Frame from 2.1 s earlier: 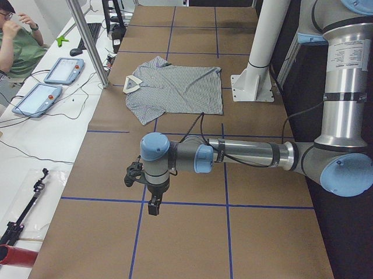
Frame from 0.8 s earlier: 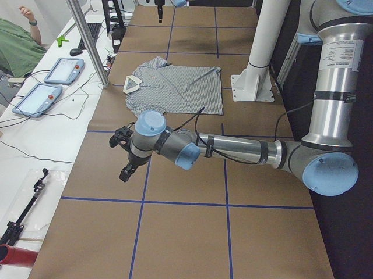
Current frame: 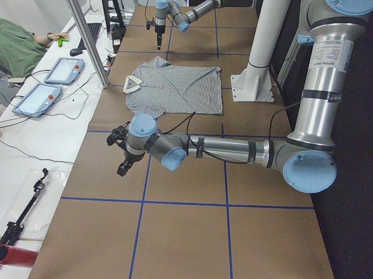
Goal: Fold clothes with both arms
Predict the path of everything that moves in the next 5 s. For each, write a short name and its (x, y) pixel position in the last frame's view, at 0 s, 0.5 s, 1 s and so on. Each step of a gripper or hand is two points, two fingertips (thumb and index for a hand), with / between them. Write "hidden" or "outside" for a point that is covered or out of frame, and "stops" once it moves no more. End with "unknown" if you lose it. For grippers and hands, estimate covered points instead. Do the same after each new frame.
robot's left gripper: (124, 173)/(136, 158) (124, 173)/(136, 158) (124, 173)/(136, 158) (124, 173)/(137, 158) (124, 172)/(136, 157) (124, 172)/(137, 157) (124, 173)/(137, 158) (124, 173)/(137, 158) (124, 172)/(136, 157) (130, 156)/(138, 140) (146, 129)/(148, 116)
robot's right gripper: (159, 50)/(159, 45) (160, 58)/(159, 53) (160, 60)/(160, 55) (160, 60)/(159, 56) (158, 59)/(158, 59) (157, 59)/(157, 59) (158, 64)/(158, 64) (153, 71)/(153, 71) (149, 74)/(149, 71) (154, 72)/(154, 66) (163, 54)/(162, 47)

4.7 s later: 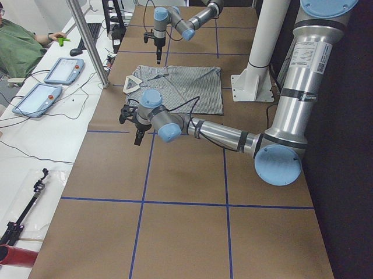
robot's left gripper: (137, 144)/(142, 129) (149, 123)/(150, 110) (147, 124)/(147, 113) (146, 126)/(147, 115) (146, 128)/(146, 118) (146, 128)/(146, 118) (145, 125)/(145, 119) (145, 120)/(145, 119) (147, 105)/(147, 105) (146, 92)/(146, 91) (144, 91)/(144, 85)
robot's right gripper: (158, 65)/(159, 58) (164, 48)/(163, 41) (166, 43)/(165, 36) stops

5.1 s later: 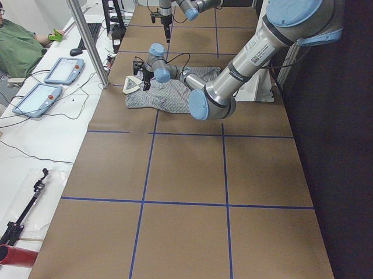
robot's left gripper: (145, 91)/(144, 83) (154, 97)/(155, 85) (170, 102)/(171, 90) (179, 102)/(180, 89) stops
robot's right gripper: (168, 43)/(167, 37) (173, 45)/(173, 39) (188, 56)/(189, 51) (204, 67)/(205, 61) (214, 70)/(215, 63) stops

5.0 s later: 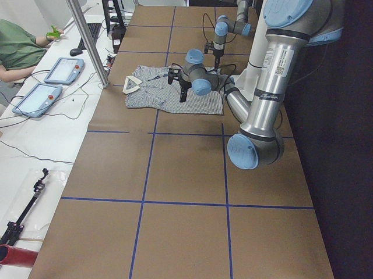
green-handled reacher stick: (68, 24) (55, 23) (47, 21) (50, 19) (51, 19) (52, 19) (52, 19) (54, 17) (55, 16) (54, 18) (54, 19)
human hand on the right: (56, 35)/(62, 32) (48, 19)/(54, 18) (43, 9)/(48, 9) (44, 9)/(48, 10) (44, 10)/(49, 11) (45, 10)/(50, 12) (46, 10)/(50, 12) stops
robot's left gripper: (181, 102)/(182, 89) (181, 102)/(182, 89) (184, 102)/(185, 90) (206, 109)/(202, 98) (220, 112)/(214, 102) (222, 114)/(216, 105) (222, 114)/(217, 106) (222, 114)/(217, 106) (222, 114)/(218, 107) (221, 111)/(220, 110) (221, 108)/(221, 108)

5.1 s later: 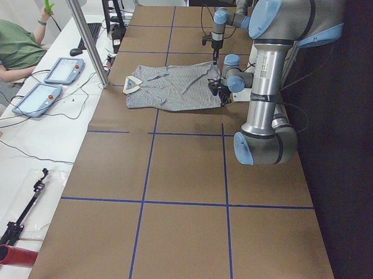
striped polo shirt: (175, 87) (185, 85) (190, 85) (184, 87) (178, 89) (173, 89) stops
human hand on the right: (48, 10)/(52, 13) (48, 10)/(52, 12) (47, 9)/(51, 10) (47, 9)/(51, 10) (47, 9)/(51, 10) (47, 9)/(51, 10) (46, 9)/(50, 10) (45, 8)/(48, 9) stops
robot's left gripper: (223, 106)/(223, 106) (235, 95)/(235, 95) (241, 88)/(241, 87) (221, 89)/(221, 89) (193, 93)/(193, 93) (166, 102)/(166, 102) (154, 111)/(154, 111) (152, 107)/(152, 107) (154, 103)/(154, 103) (154, 107)/(154, 99) (155, 104)/(154, 93)
robot's right gripper: (215, 65)/(215, 64) (222, 54)/(222, 53) (227, 51)/(227, 51) (206, 57)/(206, 57) (180, 59)/(180, 58) (163, 62)/(163, 62) (159, 62)/(159, 62) (155, 63)/(156, 63) (155, 63)/(155, 63) (155, 64)/(158, 60) (167, 63)/(170, 59)

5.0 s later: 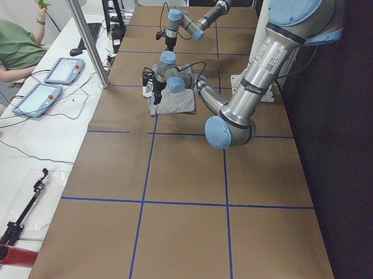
striped polo shirt: (171, 90) (171, 90) (171, 90) (171, 90) (171, 90) (176, 87) (190, 76) (197, 73) stops
robot's left gripper: (155, 105)/(154, 93) (156, 101)/(155, 89) (157, 97)/(156, 86) (158, 97)/(157, 85) (158, 97)/(157, 85) (159, 95)/(158, 83) (159, 94)/(158, 82) (165, 94)/(164, 82) (196, 93)/(191, 83) (215, 95)/(208, 87) (213, 97)/(206, 90)
robot's right gripper: (166, 63)/(170, 59) (183, 65)/(186, 59) (187, 69)/(189, 62) (187, 69)/(189, 64) (188, 68)/(188, 67) (194, 62)/(194, 62) (215, 54)/(215, 54) (227, 55)/(227, 52) (211, 52)/(213, 48) (202, 49)/(204, 45) (201, 49)/(204, 45)

